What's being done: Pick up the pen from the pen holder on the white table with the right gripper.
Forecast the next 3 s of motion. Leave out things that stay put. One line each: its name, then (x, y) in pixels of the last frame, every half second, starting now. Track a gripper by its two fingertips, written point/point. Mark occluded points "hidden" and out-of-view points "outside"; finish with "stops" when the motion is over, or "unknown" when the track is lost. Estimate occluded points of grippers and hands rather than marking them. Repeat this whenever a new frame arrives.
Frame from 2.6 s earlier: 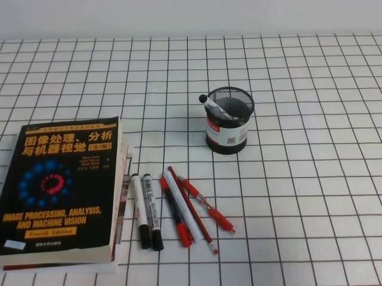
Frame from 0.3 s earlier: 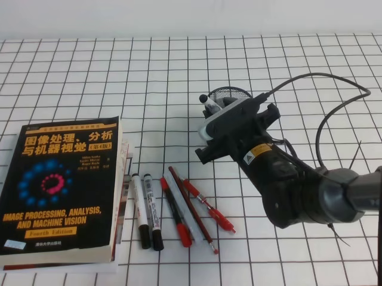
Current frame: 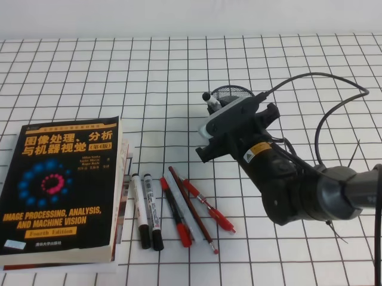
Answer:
slim grey pen: hidden hidden (224, 74) (210, 115) (226, 185) (229, 208) (220, 201)
black right gripper: (211, 108)/(224, 101) (213, 102)/(221, 100) (216, 65)/(225, 60) (202, 95)/(208, 99) (209, 156)/(215, 161) (209, 180)/(216, 184) (194, 170)/(206, 181)

